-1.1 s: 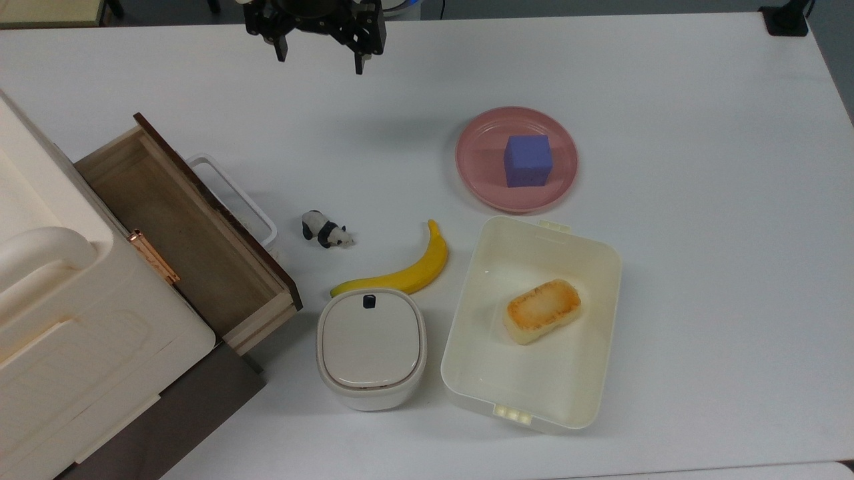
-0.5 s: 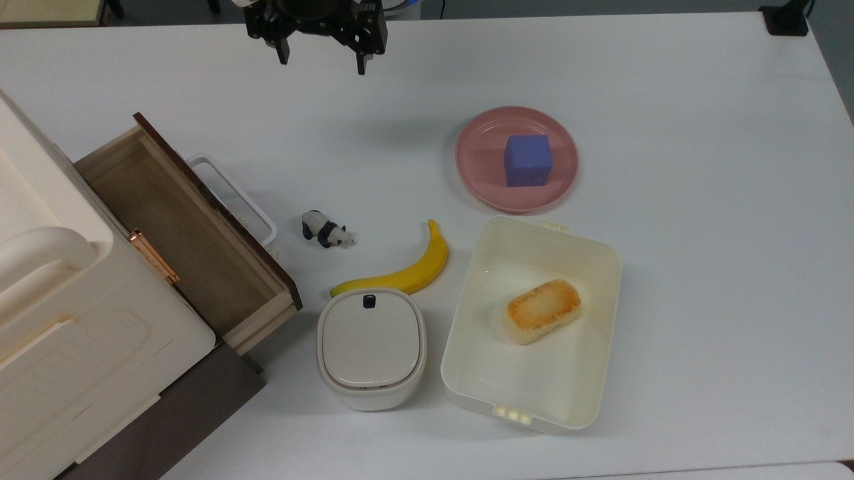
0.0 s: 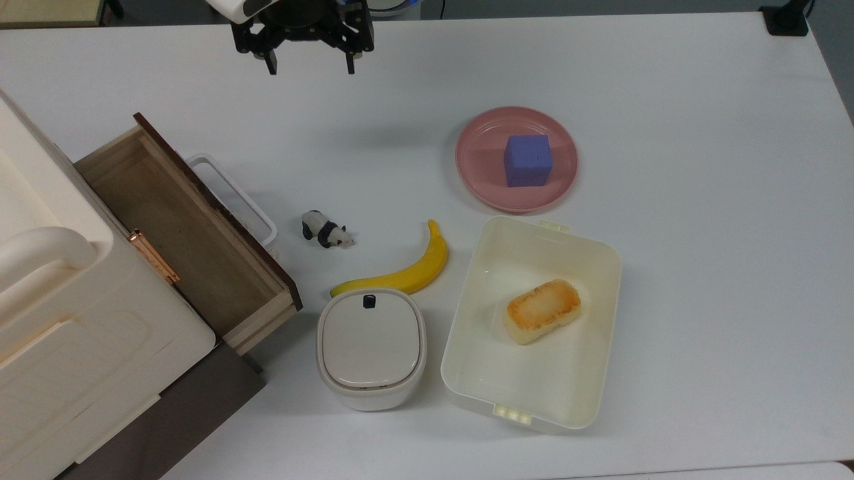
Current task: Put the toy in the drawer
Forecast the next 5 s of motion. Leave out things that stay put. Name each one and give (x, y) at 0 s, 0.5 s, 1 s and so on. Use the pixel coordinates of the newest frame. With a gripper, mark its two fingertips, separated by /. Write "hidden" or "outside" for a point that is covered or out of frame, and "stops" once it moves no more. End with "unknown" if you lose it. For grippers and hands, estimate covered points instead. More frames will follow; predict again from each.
black and white panda toy: (326, 229) (326, 229) (326, 229) (326, 229) (326, 229) (326, 229) (326, 229) (328, 226) (332, 219) (320, 168) (185, 165)
gripper: (277, 70)/(348, 69) (266, 84)/(335, 71) (258, 90)/(326, 75) (253, 101)/(320, 85) (275, 141)/(338, 120) (301, 195)/(356, 175) (301, 229)/(346, 211) (311, 237)/(339, 224) (317, 229)/(338, 219) (298, 170)/(323, 160) (169, 164)/(200, 157)

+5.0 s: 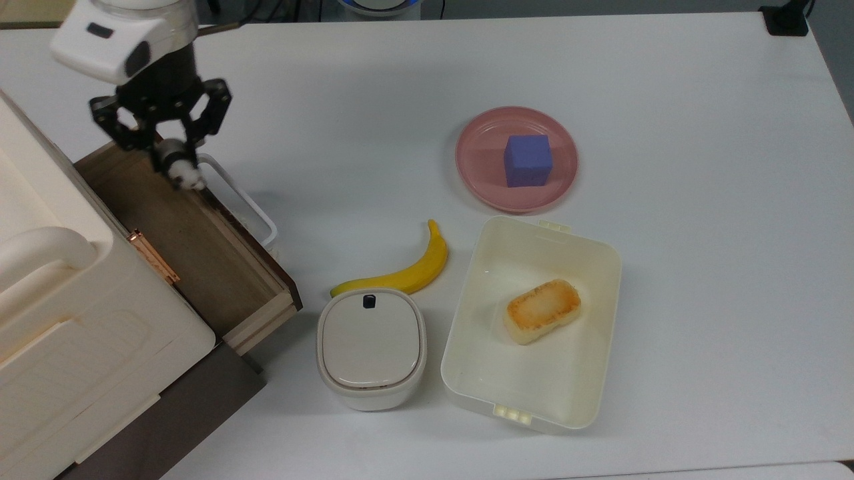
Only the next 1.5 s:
black and white panda toy: (179, 165) (153, 210) (153, 217) (153, 217)
gripper: (164, 166)/(196, 160) (134, 216)/(181, 210) (178, 160)/(256, 164) (275, 51)/(350, 57)

